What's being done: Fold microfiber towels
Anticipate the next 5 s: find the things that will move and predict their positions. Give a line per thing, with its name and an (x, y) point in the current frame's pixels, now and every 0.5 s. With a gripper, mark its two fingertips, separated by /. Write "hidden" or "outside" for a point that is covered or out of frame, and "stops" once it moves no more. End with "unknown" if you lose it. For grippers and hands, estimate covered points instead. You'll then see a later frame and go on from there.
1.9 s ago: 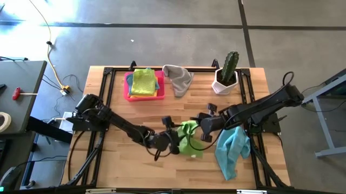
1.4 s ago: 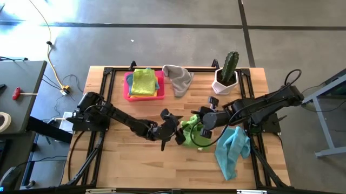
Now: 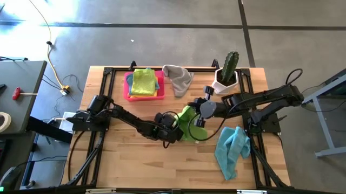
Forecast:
green microfiber towel: (191, 125) (189, 123) (187, 120) (185, 118) (180, 125) (176, 131) (174, 138) (179, 140) (179, 113) (178, 125) (177, 135)
robot's left gripper: (174, 119)/(180, 124) (174, 121)/(180, 126) (175, 121)/(177, 123) (163, 123)/(163, 123) (146, 117)/(146, 117) (144, 126)/(144, 126) (139, 136)/(139, 136) (141, 129)/(141, 129) (145, 103)/(145, 103) (148, 122)/(148, 122) (153, 159)/(153, 159)
robot's right gripper: (191, 104)/(191, 104) (191, 92)/(191, 92) (191, 92)/(191, 92) (198, 99)/(198, 99) (194, 123)/(194, 123) (197, 132)/(197, 132) (203, 143)/(203, 143) (207, 135)/(207, 135) (206, 103)/(206, 103) (211, 124)/(211, 124) (213, 153)/(213, 153)

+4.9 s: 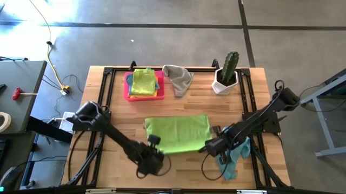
green microfiber towel: (177, 134) (176, 136) (175, 139) (174, 138) (173, 136) (172, 135) stops
robot's left gripper: (154, 153)/(154, 153) (151, 162)/(151, 162) (152, 146)/(152, 146) (153, 141)/(153, 141) (149, 132)/(149, 132) (148, 125)/(148, 125) (148, 122)/(148, 122) (148, 123)/(148, 124) (144, 121)/(144, 126) (150, 128)/(149, 132) (148, 133)/(147, 137)
robot's right gripper: (214, 148)/(214, 148) (212, 157)/(212, 157) (207, 141)/(207, 141) (206, 136)/(206, 136) (202, 132)/(202, 132) (201, 126)/(201, 126) (200, 124)/(200, 124) (200, 123)/(200, 121) (200, 126)/(199, 122) (200, 132)/(200, 128) (198, 135)/(199, 131)

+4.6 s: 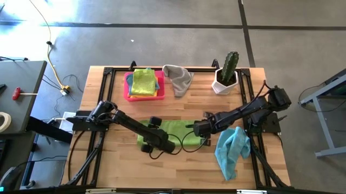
green microfiber towel: (172, 133) (169, 134) (166, 135) (165, 136) (167, 137) (169, 139) (172, 139) stops
robot's left gripper: (150, 129)/(149, 133) (144, 132)/(144, 136) (140, 139)/(139, 143) (140, 135)/(140, 139) (137, 138)/(137, 142) (142, 143)/(142, 147) (144, 144)/(144, 148) stops
robot's right gripper: (201, 133)/(201, 129) (197, 135)/(198, 130) (193, 134)/(194, 129) (200, 133)/(202, 129) (199, 132)/(201, 128) (200, 132)/(203, 130) (203, 130)/(207, 127) (198, 135)/(202, 133) (198, 134)/(200, 133) (202, 134)/(205, 132) (203, 134)/(207, 131)

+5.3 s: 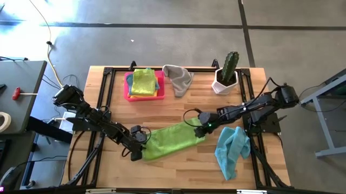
green microfiber towel: (174, 139) (178, 138) (182, 137) (188, 136) (185, 138) (180, 141) stops
robot's left gripper: (145, 145)/(145, 149) (145, 145)/(145, 149) (148, 151)/(148, 155) (149, 152)/(149, 156) (150, 151)/(149, 155) (151, 149)/(151, 153) (152, 147)/(152, 151) (152, 147)/(152, 151) (152, 147)/(152, 151) (153, 146)/(153, 150) (151, 149)/(153, 152)
robot's right gripper: (196, 136)/(200, 134) (198, 134)/(199, 134) (203, 133)/(203, 133) (213, 122)/(213, 122) (203, 127)/(203, 127) (187, 136)/(187, 136) (181, 143)/(181, 143) (178, 144)/(179, 143) (183, 142)/(187, 136) (198, 136)/(198, 131) (193, 135)/(192, 131)

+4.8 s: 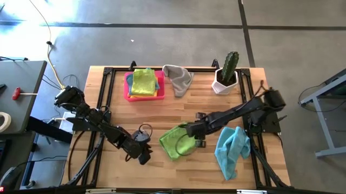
green microfiber towel: (178, 141) (178, 141) (176, 138) (174, 135) (172, 133) (173, 132) (173, 132) (173, 132) (174, 131) (174, 130) (175, 115)
robot's left gripper: (151, 148)/(152, 152) (157, 151)/(161, 154) (161, 149)/(165, 152) (158, 144)/(164, 147) (159, 136)/(164, 139) (154, 136)/(160, 139) (154, 128)/(159, 131) (160, 133)/(165, 135) (161, 130)/(166, 131) (166, 129)/(166, 129) (173, 117)/(173, 117)
robot's right gripper: (195, 135)/(195, 130) (187, 137)/(185, 133) (185, 142)/(182, 138) (180, 135)/(180, 131) (180, 135)/(180, 131) (181, 135)/(181, 131) (181, 135)/(181, 131) (181, 135)/(181, 131) (181, 135)/(180, 131) (180, 134)/(180, 130) (187, 126)/(187, 121)

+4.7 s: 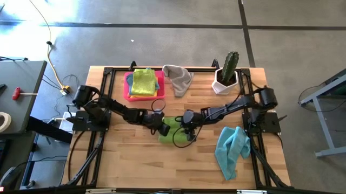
green microfiber towel: (174, 130) (175, 105) (168, 92) (154, 85) (147, 83) (144, 83) (141, 84) stops
light blue microfiber towel: (231, 150) (231, 150) (231, 150) (231, 150) (231, 150) (231, 150) (231, 150) (231, 150) (231, 150) (229, 150) (215, 147)
robot's left gripper: (167, 128)/(167, 128) (176, 103)/(176, 103) (158, 82)/(158, 83) (150, 77)/(150, 77) (136, 76)/(136, 76) (132, 80)/(133, 82) (130, 71)/(134, 74) (154, 96)/(157, 100) (166, 126)/(167, 132) (171, 155)/(170, 161) (171, 163)/(170, 170)
robot's right gripper: (181, 132)/(181, 128) (188, 123)/(188, 118) (190, 123)/(191, 118) (190, 123)/(191, 118) (190, 123)/(191, 118) (190, 123)/(191, 118) (192, 123)/(193, 118) (214, 131)/(216, 127) (228, 151)/(232, 148) (228, 155)/(230, 151) (202, 152)/(203, 147)

